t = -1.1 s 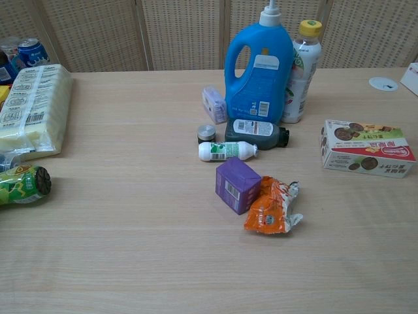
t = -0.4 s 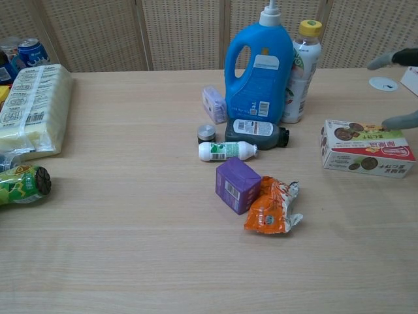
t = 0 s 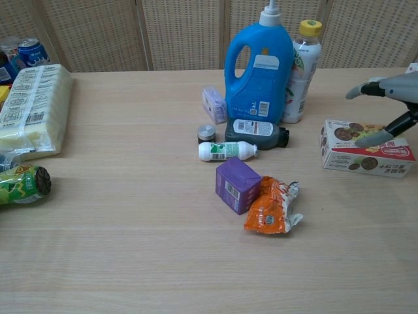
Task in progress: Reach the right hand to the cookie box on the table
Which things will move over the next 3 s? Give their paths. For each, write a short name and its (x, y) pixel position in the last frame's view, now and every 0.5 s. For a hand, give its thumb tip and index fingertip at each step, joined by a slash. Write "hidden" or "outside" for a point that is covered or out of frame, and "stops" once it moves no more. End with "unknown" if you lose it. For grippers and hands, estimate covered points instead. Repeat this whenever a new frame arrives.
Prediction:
cookie box: (367, 148) (367, 148) (367, 148) (367, 147) (364, 144) (365, 120) (372, 88)
five-fingered robot hand: (356, 144)/(346, 97) (353, 154)/(351, 115) (357, 154)/(357, 118) (353, 158)/(359, 120) (363, 167)/(355, 119) (376, 150)/(359, 92) (386, 122)/(367, 57)

